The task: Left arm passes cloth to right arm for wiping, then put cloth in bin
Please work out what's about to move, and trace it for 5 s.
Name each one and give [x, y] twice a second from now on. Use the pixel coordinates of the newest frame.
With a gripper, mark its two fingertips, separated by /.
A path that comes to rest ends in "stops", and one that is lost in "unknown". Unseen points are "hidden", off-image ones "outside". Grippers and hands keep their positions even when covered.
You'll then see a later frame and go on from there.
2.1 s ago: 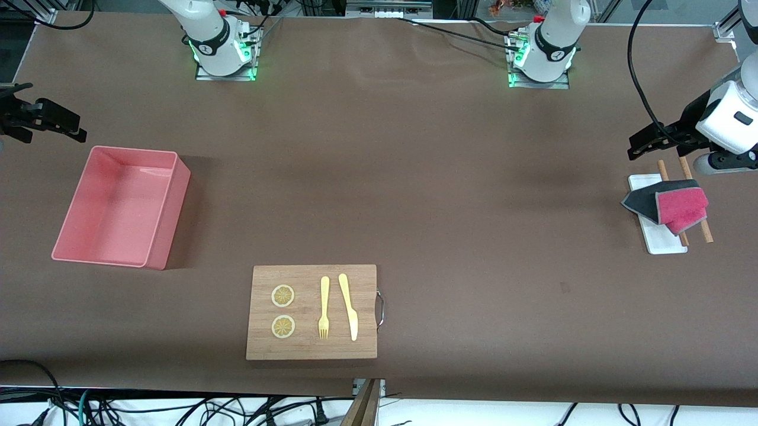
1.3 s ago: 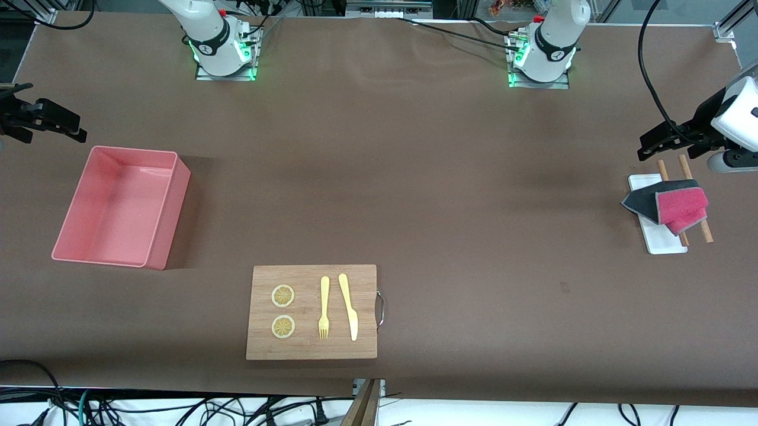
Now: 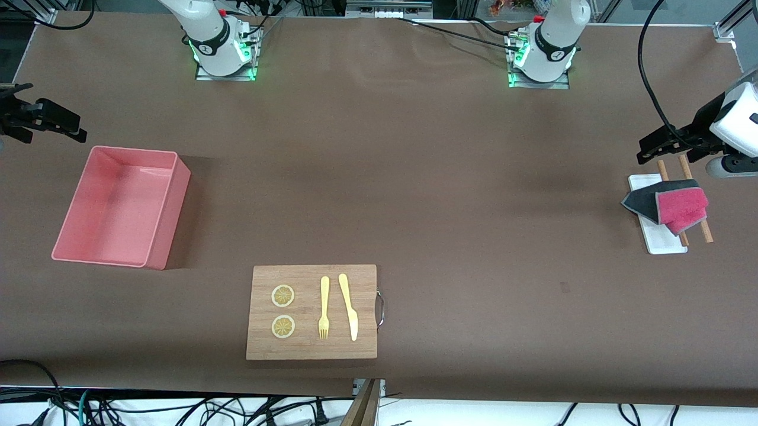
robot's left gripper: [639, 160]/[686, 158] [639, 161]/[685, 159] [637, 167]/[681, 164] [656, 184]/[695, 181] [683, 192]/[716, 188] [693, 207]/[724, 208] [691, 210]/[719, 211] [692, 209]/[709, 210] [695, 209]/[704, 210] stops

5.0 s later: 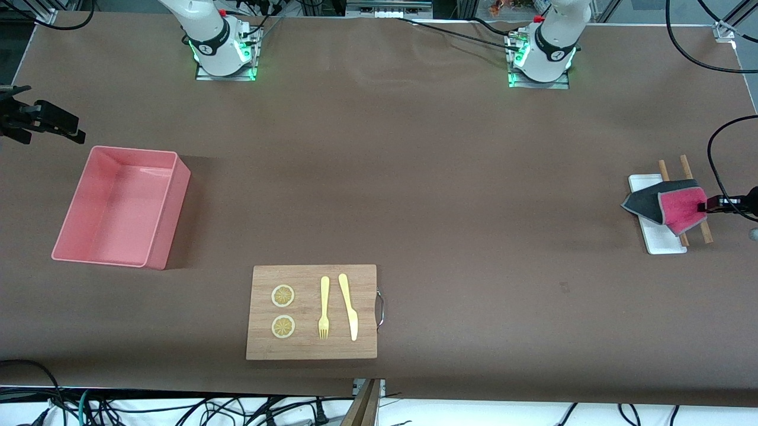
pink and grey cloth: [669, 205] [670, 205] [671, 205] [683, 210] [683, 205] [617, 197] [523, 191] [457, 184] [392, 178] [345, 173] [351, 175]
robot's left gripper: [700, 208]/[708, 209] [703, 207]/[710, 208] [706, 208]/[706, 208] [712, 205]/[713, 205] [723, 195]/[723, 195] [673, 190]/[674, 190] [550, 179]/[551, 179] [443, 160]/[444, 160] [391, 157]/[391, 157] [355, 158]/[355, 158] [352, 159]/[352, 159]
robot's right gripper: [31, 139]/[81, 139] [31, 139]/[81, 139] [40, 147]/[89, 147] [58, 161]/[104, 160] [65, 168]/[110, 168] [91, 181]/[132, 181] [156, 192]/[192, 201] [210, 199]/[239, 218] [254, 203]/[278, 227] [283, 197]/[303, 225] [299, 179]/[320, 208]

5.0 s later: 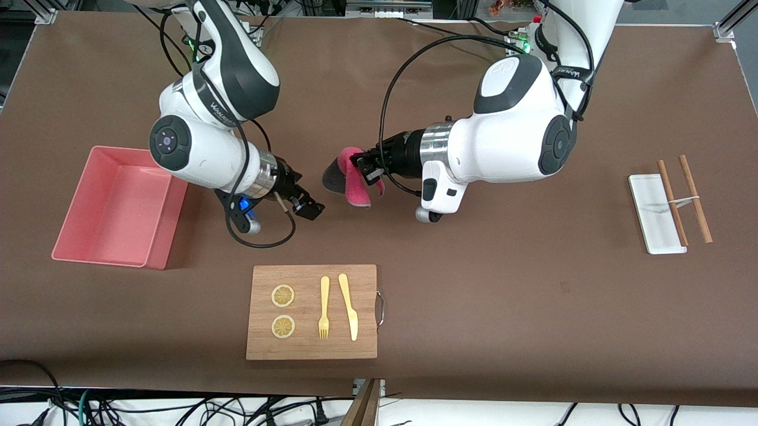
pink and grey cloth: [351, 175] [351, 176] [352, 176] [350, 180] [345, 186] [343, 195] [337, 198] [331, 201] [319, 203] [306, 206] [271, 213]
robot's left gripper: [352, 159]/[352, 159] [352, 160]/[352, 159] [352, 161]/[353, 160] [353, 162]/[354, 161] [350, 171]/[364, 157] [365, 188]/[391, 159] [410, 187]/[440, 164] [471, 198]/[502, 176] [520, 152]/[558, 138] [571, 157]/[615, 154] [604, 167]/[653, 169]
robot's right gripper: [299, 180]/[319, 209] [312, 161]/[332, 191] [325, 160]/[342, 188] [344, 171]/[346, 175] [345, 174]/[345, 175] [339, 177]/[339, 178] [326, 181]/[327, 181] [317, 186]/[318, 186] [311, 192]/[312, 192] [285, 204]/[285, 204] [248, 212]/[248, 212]

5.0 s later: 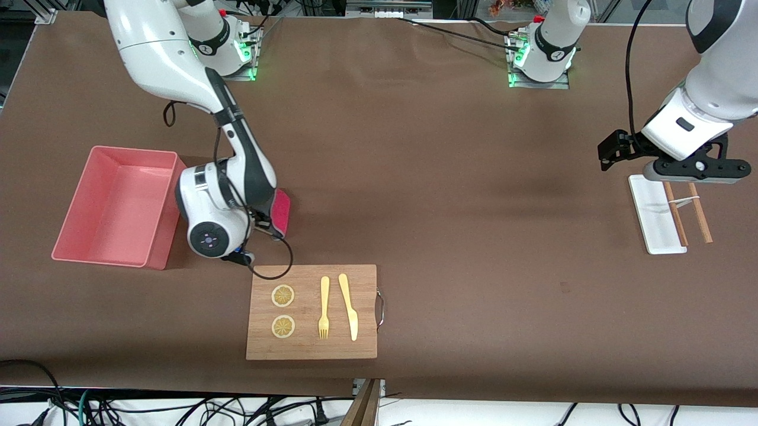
pink and grey cloth: [274, 213] [234, 219] [259, 217] [284, 214] [307, 212] [328, 209] [349, 207] [333, 212] [283, 215] [245, 221] [195, 191]
robot's left gripper: [603, 167]/[652, 169] [606, 170]/[656, 172] [623, 178]/[672, 175] [626, 179]/[675, 175] [638, 180]/[687, 175] [654, 179]/[703, 172] [672, 163]/[723, 154] [671, 157]/[721, 148] [662, 158]/[711, 150] stops
robot's right gripper: [250, 211]/[251, 211] [210, 218]/[211, 218] [231, 219]/[232, 219] [270, 214]/[271, 214] [309, 208]/[310, 208] [333, 205]/[334, 206] [336, 206]/[336, 206] [305, 215]/[306, 215] [256, 220]/[257, 220] [225, 219]/[226, 219] [166, 186]/[166, 186]

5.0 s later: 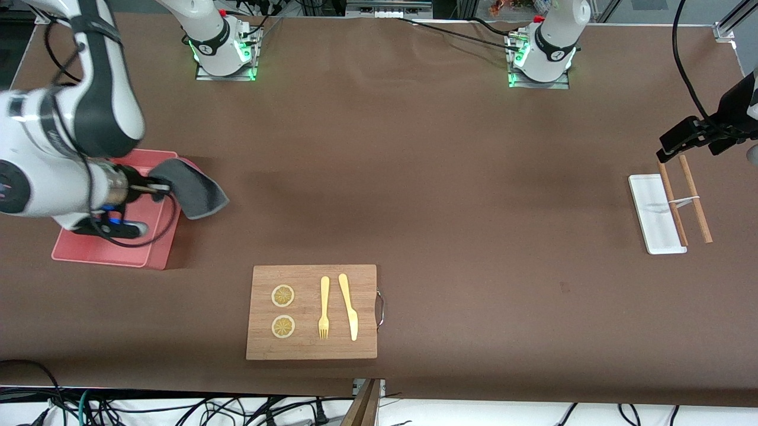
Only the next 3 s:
pink and grey cloth: [191, 188] [111, 172] [125, 193] [134, 202] stops
robot's right gripper: [158, 183]/[158, 183] [81, 170]/[82, 170] [99, 190]/[100, 190] [113, 201]/[114, 201] [89, 202]/[115, 202] [64, 182]/[103, 181] [70, 165]/[114, 165]

